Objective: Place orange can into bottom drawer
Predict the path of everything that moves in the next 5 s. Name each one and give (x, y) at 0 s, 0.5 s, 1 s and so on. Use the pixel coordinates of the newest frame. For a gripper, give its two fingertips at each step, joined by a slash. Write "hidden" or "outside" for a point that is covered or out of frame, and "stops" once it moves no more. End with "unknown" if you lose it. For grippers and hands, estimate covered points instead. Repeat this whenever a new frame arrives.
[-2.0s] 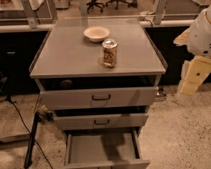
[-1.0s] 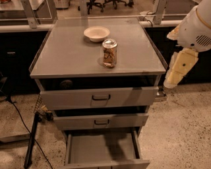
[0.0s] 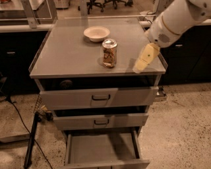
robot gripper with yellow fingers: (136, 71)/(145, 34) (127, 69)/(137, 33) (127, 70)/(138, 35) (124, 67)/(136, 36) (119, 63)/(132, 33) (113, 64)/(125, 34) (107, 64)/(119, 35) (105, 63)/(115, 37) (104, 59)/(109, 46) (104, 57)/(108, 47) (104, 57)/(108, 48)

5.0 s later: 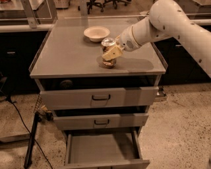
orange can: (109, 53) (112, 53) (118, 56) (120, 70) (120, 73) (121, 87) (122, 102) (121, 111) (120, 120) (120, 129) (118, 137)
robot gripper with yellow fingers: (104, 57)/(108, 48) (107, 59)/(112, 46) (112, 63)/(117, 48) (113, 77)/(118, 62) (113, 80)/(119, 64) (114, 96)/(119, 80) (115, 112)/(120, 95) (115, 120)/(120, 104) (115, 129)/(120, 113) (115, 137)/(119, 122) (113, 144)/(117, 130)

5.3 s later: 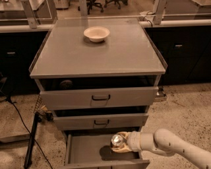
orange can: (117, 142) (115, 142) (113, 142) (113, 142) (112, 142) (112, 144) (111, 145) (111, 146) stops
robot gripper with yellow fingers: (112, 149)/(116, 135) (111, 148)/(114, 135) (110, 148)/(113, 135) (110, 148)/(113, 135) (109, 148)/(112, 136) (109, 149)/(111, 138) (108, 151)/(111, 139) (108, 152)/(111, 140) stops

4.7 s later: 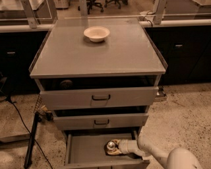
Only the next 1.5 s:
robot gripper with yellow fingers: (108, 153)/(110, 141) (108, 153)/(110, 141) (108, 153)/(110, 141) (110, 158)/(112, 136)

